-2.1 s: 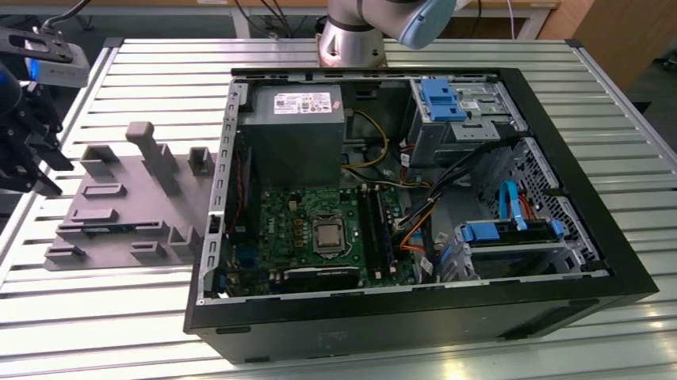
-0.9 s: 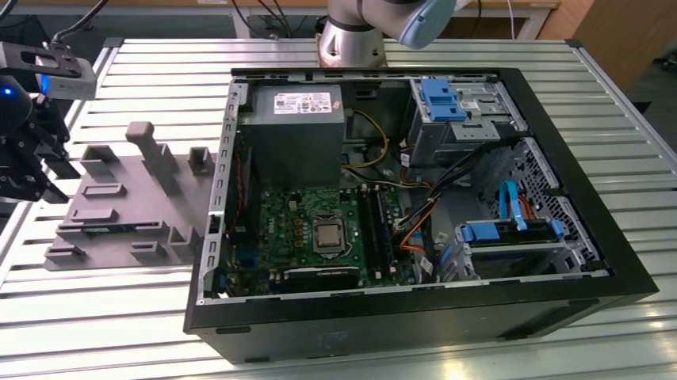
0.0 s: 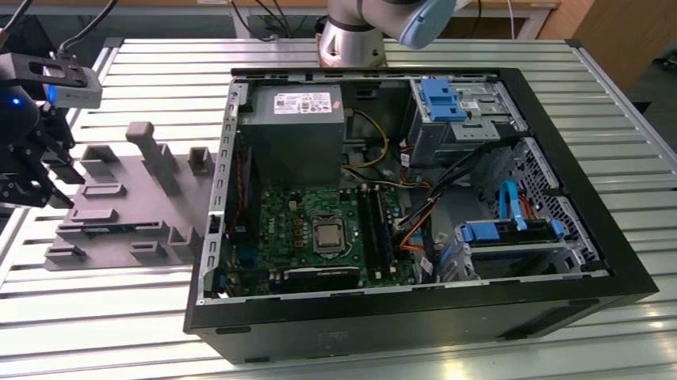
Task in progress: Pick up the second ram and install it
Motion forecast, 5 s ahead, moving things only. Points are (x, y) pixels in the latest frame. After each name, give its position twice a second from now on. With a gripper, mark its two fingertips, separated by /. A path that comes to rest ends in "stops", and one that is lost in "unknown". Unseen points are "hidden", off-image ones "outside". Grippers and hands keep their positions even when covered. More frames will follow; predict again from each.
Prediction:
gripper: (78, 185)/(68, 208) (81, 188)/(71, 211) (81, 189)/(72, 212) (82, 190)/(72, 212) (84, 192)/(74, 214) (85, 194)/(75, 216) (87, 196)/(77, 218) (88, 197)/(79, 219) (89, 199)/(80, 220) (91, 201)/(82, 222) (93, 203)/(84, 225)

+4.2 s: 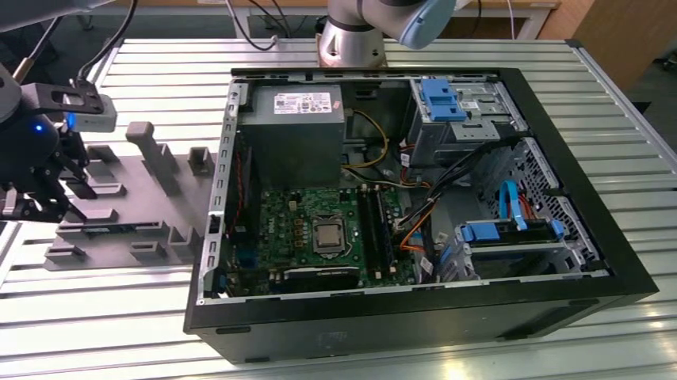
gripper: (90, 199)/(81, 221) (92, 201)/(83, 223) (94, 204)/(85, 225) (96, 206)/(87, 228) (97, 208)/(88, 229) (98, 209)/(90, 230) (100, 211)/(91, 232) (101, 212)/(93, 233) (103, 214)/(95, 235) (105, 216)/(97, 237) (107, 219)/(100, 240)

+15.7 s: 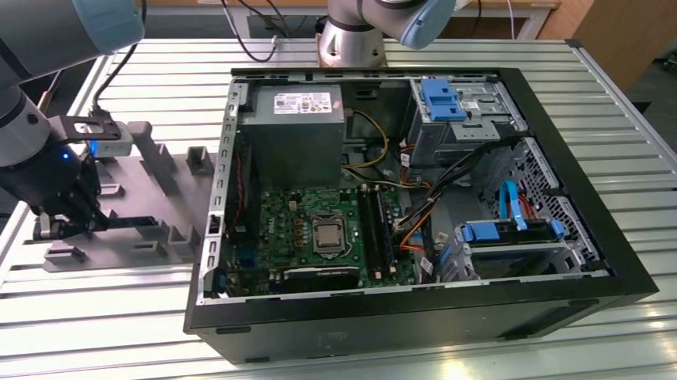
RAM stick: (105, 224) (104, 223) (103, 221) (102, 220) (100, 218) (99, 217) (98, 216) (97, 215) stops
gripper: (101, 225)/(101, 228) (101, 225)/(100, 228) (99, 223)/(98, 226) (98, 222)/(97, 224) (97, 221)/(96, 224) (96, 220)/(95, 223) (95, 219)/(94, 222) (94, 218)/(93, 221) stops

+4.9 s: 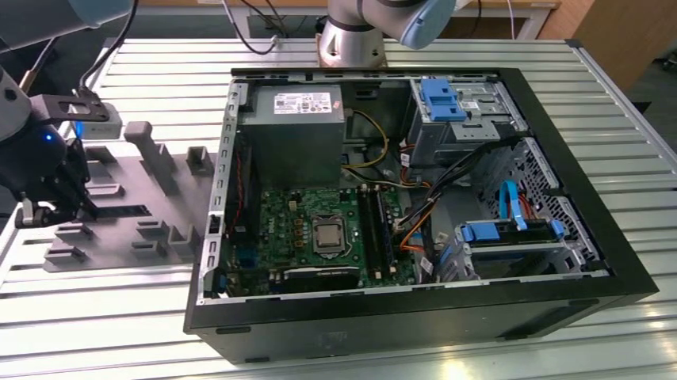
RAM stick: (94, 212) (93, 211) (92, 209) (91, 209) (90, 208) (88, 206) (87, 205) (86, 204) stops
gripper: (91, 215)/(90, 218) (90, 214)/(89, 217) (89, 213)/(88, 216) (88, 212)/(87, 215) (87, 211)/(86, 214) (85, 210)/(84, 212) (84, 209)/(83, 211) (83, 207)/(82, 210) stops

